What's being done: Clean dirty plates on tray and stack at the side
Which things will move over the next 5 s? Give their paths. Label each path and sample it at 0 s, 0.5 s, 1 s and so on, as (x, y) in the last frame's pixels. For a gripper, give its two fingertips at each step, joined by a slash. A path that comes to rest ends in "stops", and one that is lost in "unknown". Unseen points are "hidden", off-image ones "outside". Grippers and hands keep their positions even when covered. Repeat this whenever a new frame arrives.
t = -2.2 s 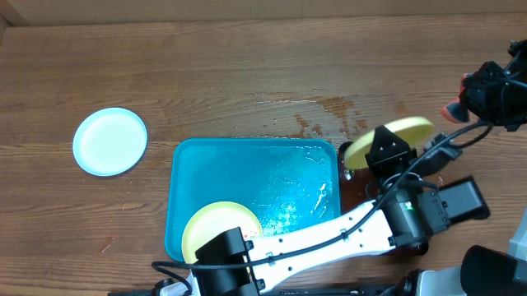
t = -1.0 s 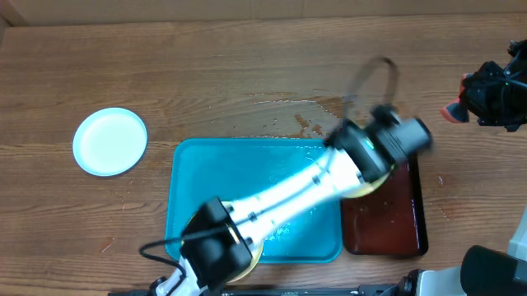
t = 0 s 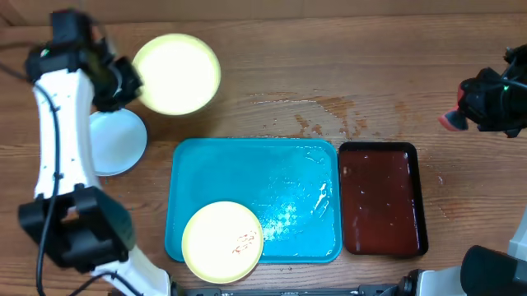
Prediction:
yellow plate: (176, 74) (151, 97) (126, 121) (101, 144) (110, 140) stops
orange and dark green sponge: (455, 109) (436, 113) (416, 117) (396, 122) (396, 123) (399, 131) (391, 155) (386, 159) (382, 159) (382, 159) (373, 169)
robot's left gripper: (141, 92)/(141, 92) (103, 162)/(103, 162) (94, 171)/(94, 171) (88, 178)/(89, 174) (99, 171)/(104, 153) (149, 146)/(159, 138) (200, 172)/(215, 172) (204, 174)/(206, 175) (217, 197)/(218, 197) (217, 190)/(223, 192) (194, 154)/(227, 163)
robot's right gripper: (462, 111)/(462, 111) (433, 117)/(433, 117) (400, 123)/(400, 123) (399, 124)/(400, 124) (399, 124)/(399, 124) (402, 131)/(402, 131) (392, 160)/(393, 160) (385, 158)/(385, 158) (385, 159)/(385, 159) stops

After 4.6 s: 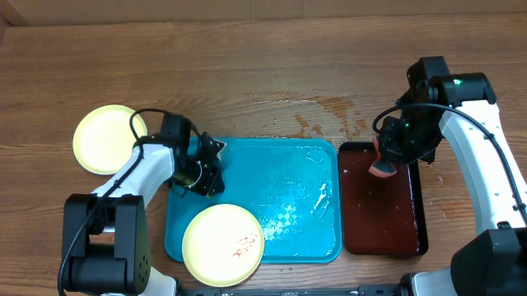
yellow plate with red smears: (223, 245) (223, 245) (223, 245) (223, 245) (223, 245) (223, 245) (224, 245) (230, 247) (237, 236) (253, 211) (257, 200)
orange and dark green sponge: (382, 159) (372, 171) (367, 177) stops
robot's left gripper: (217, 185)/(223, 187) (186, 155)/(222, 164) (179, 195)/(218, 196) (187, 188)/(224, 187) (180, 204)/(211, 203) (179, 210)/(204, 209) (191, 220)/(213, 218) (197, 221)/(213, 220) (202, 225)/(211, 225) (224, 212)/(224, 212) (220, 209)/(221, 209)
robot's right gripper: (384, 159)/(385, 159) (381, 157)/(389, 160) (374, 159)/(393, 166) (358, 188)/(388, 199) (353, 186)/(390, 200) (353, 185)/(389, 200) (352, 184)/(388, 199) (352, 184)/(388, 200) (352, 184)/(388, 200) (352, 185)/(388, 200) (349, 171)/(384, 185)

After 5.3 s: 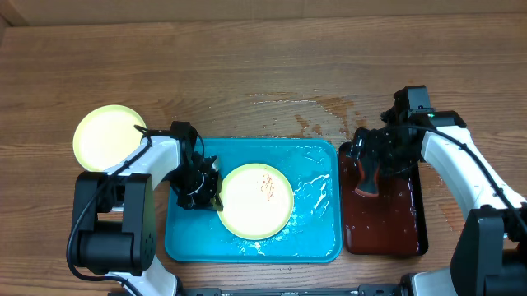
yellow plate with red smears: (256, 201) (256, 201) (256, 201) (256, 201) (256, 201) (256, 201) (260, 201) (266, 200) (273, 199) (276, 199) (277, 198)
orange and dark green sponge: (367, 178) (367, 178) (362, 177) (376, 164) (373, 198) (378, 171) (363, 166) (334, 176) (305, 186) (294, 191) (295, 192)
robot's left gripper: (220, 209)/(220, 209) (219, 208)/(222, 208) (219, 208)/(222, 208) (220, 208)/(220, 208) (220, 208)/(220, 208) (220, 208)/(220, 208) (228, 198)/(228, 198) (236, 192)/(236, 192) (242, 186)/(242, 186) stops
robot's right gripper: (348, 155)/(381, 170) (349, 168)/(375, 180) (361, 176)/(362, 176) (379, 163)/(379, 163) (373, 198)/(373, 198) (377, 172)/(377, 172) (365, 158)/(365, 158) (318, 189)/(319, 189) (291, 188)/(291, 188) (310, 188)/(310, 188) (291, 185)/(291, 184)

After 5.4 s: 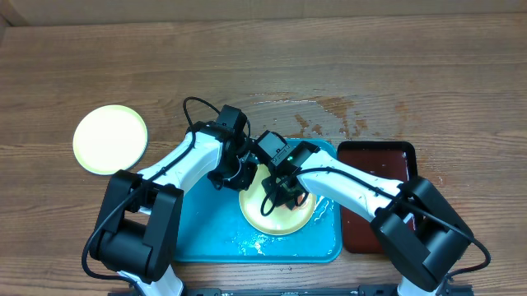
yellow plate with red smears: (278, 197) (277, 198) (277, 199) (277, 199) (277, 199) (278, 199) (279, 196) (283, 186) stops
orange and dark green sponge: (295, 192) (298, 193) (301, 193) (297, 193) (282, 194) (283, 200) (294, 205) (299, 190) (289, 185) (278, 181) (297, 166)
robot's right gripper: (283, 197)/(283, 197) (274, 202)/(274, 202) (290, 181)/(290, 181) (305, 190)/(305, 190) (268, 182)/(268, 182) (275, 201)/(276, 201) (299, 204)/(299, 204) (309, 176)/(309, 176) (299, 168)/(299, 168) (277, 179)/(277, 179) (306, 172)/(306, 172)

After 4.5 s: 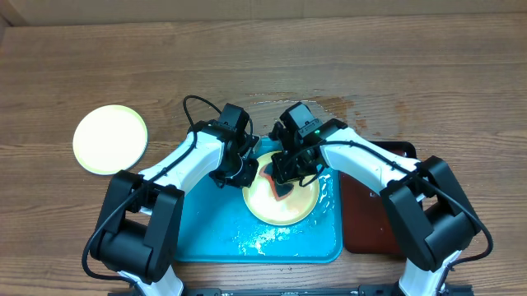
yellow plate with red smears: (281, 188) (281, 189) (280, 187) (278, 178) (277, 179) (277, 179) (285, 159) (314, 138) (356, 128) (388, 142) (389, 137)
orange and dark green sponge: (278, 181) (297, 166) (324, 158) (371, 178) (360, 192) (360, 191) (361, 190) (361, 190) (361, 190) (361, 190) hidden
robot's left gripper: (246, 183)/(246, 183) (246, 184)/(246, 184) (245, 184)/(246, 184) (245, 163)/(245, 163) (244, 165)/(244, 165) (244, 166)/(244, 166) (250, 145)/(250, 145) (291, 121)/(291, 121) (328, 103)/(328, 103) (376, 116)/(376, 117) (383, 111)/(383, 111)
robot's right gripper: (277, 179)/(277, 179) (306, 172)/(306, 172) (336, 152)/(337, 152) (375, 171)/(375, 171) (360, 187)/(371, 193) (358, 155)/(397, 173) (393, 93)/(435, 119) (490, 101)/(519, 142) (490, 102)/(516, 143) (486, 97)/(513, 136) (484, 92)/(511, 131)

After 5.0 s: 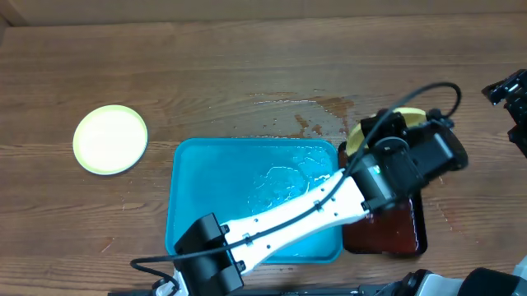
yellow plate with red smears: (389, 137) (394, 141) (395, 142) (398, 145) (393, 150) (384, 156) (329, 103) (267, 106) (176, 127) (129, 142) (108, 150)
robot's left gripper: (383, 111)/(383, 111) (387, 117)/(387, 117) (390, 120)/(390, 120) (391, 121)/(391, 121) (394, 124)/(394, 124) (371, 135)/(371, 135) (291, 85)/(291, 85) (223, 110)/(224, 109) (140, 153)/(140, 153) (87, 179)/(87, 179) (90, 173)/(90, 173)
robot's right gripper: (484, 92)/(511, 131) (484, 92)/(510, 130) (484, 92)/(510, 130) (483, 92)/(509, 130) (483, 93)/(509, 131) (483, 93)/(509, 132) (481, 97)/(506, 135) (480, 98)/(506, 137) (479, 99)/(505, 138) (479, 99)/(505, 138) (477, 103)/(503, 142)

